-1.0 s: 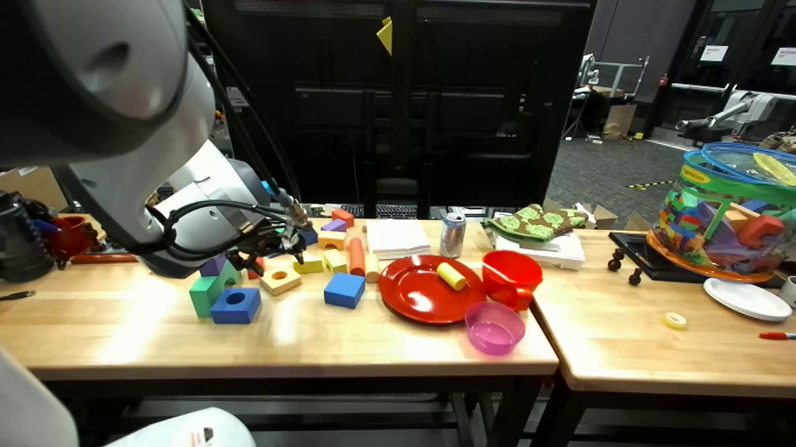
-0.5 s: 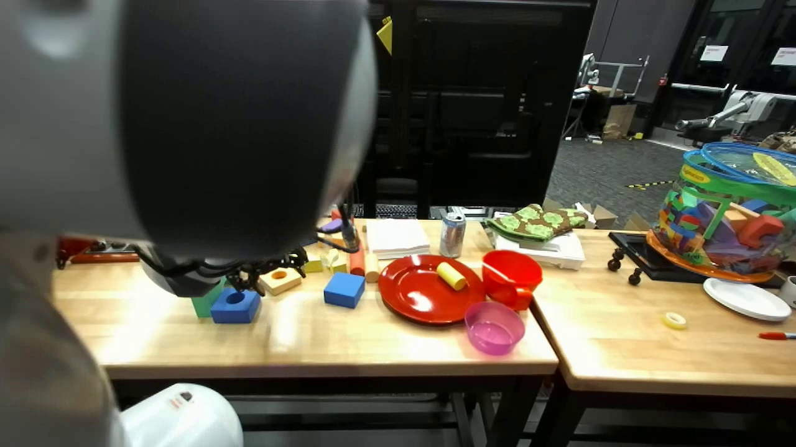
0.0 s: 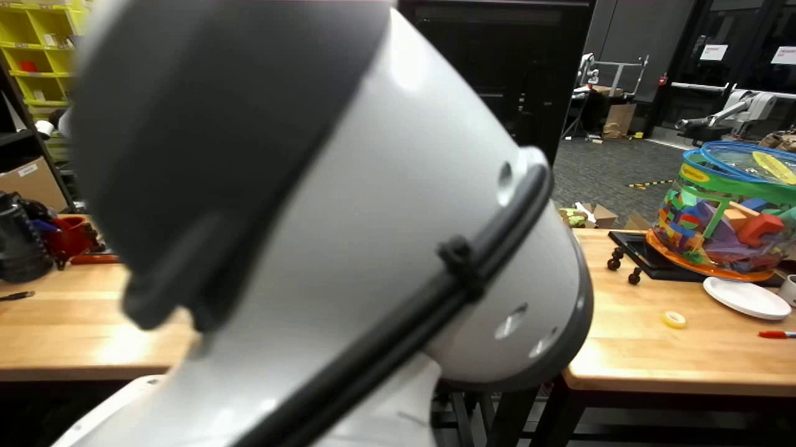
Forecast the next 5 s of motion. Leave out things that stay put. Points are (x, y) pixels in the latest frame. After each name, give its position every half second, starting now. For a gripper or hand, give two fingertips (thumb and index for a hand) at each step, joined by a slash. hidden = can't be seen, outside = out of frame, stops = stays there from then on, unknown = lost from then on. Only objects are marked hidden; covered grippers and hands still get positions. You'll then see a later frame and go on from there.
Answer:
hand on the left: outside outside outside outside (71, 71)/(66, 75) outside outside (70, 114)/(73, 120) (81, 101)/(86, 107) (94, 84)/(102, 89) (98, 82)/(107, 87)
hand on the right: outside outside outside outside outside (159, 128)/(163, 133) (165, 131)/(169, 137) (152, 123)/(157, 129) (135, 105)/(136, 111) (118, 84)/(113, 89) (114, 79)/(108, 84)
gripper: (277, 278)/(312, 259) (285, 255)/(320, 237) (297, 240)/(333, 226) (287, 245)/(324, 232) (292, 241)/(329, 230) (277, 252)/(314, 238) (278, 252)/(315, 238) (278, 253)/(315, 239) (284, 251)/(321, 238) (290, 249)/(327, 239) (296, 249)/(333, 241)

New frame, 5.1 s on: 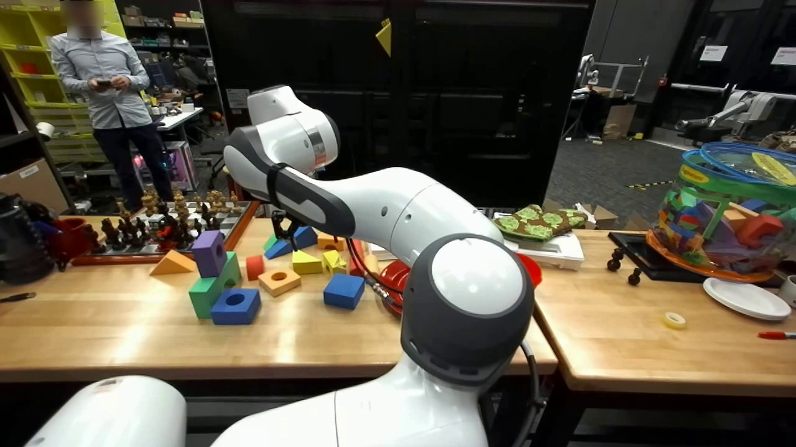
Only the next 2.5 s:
hand on the left: (98, 82)/(107, 87) (98, 82)/(107, 87) (135, 78)/(143, 83) (174, 74)/(182, 79) (204, 70)/(211, 75) (209, 68)/(214, 71)
hand on the right: (114, 79)/(108, 84) (113, 79)/(107, 84) (145, 76)/(144, 81) (180, 73)/(183, 78) (206, 70)/(212, 75) (210, 68)/(215, 73)

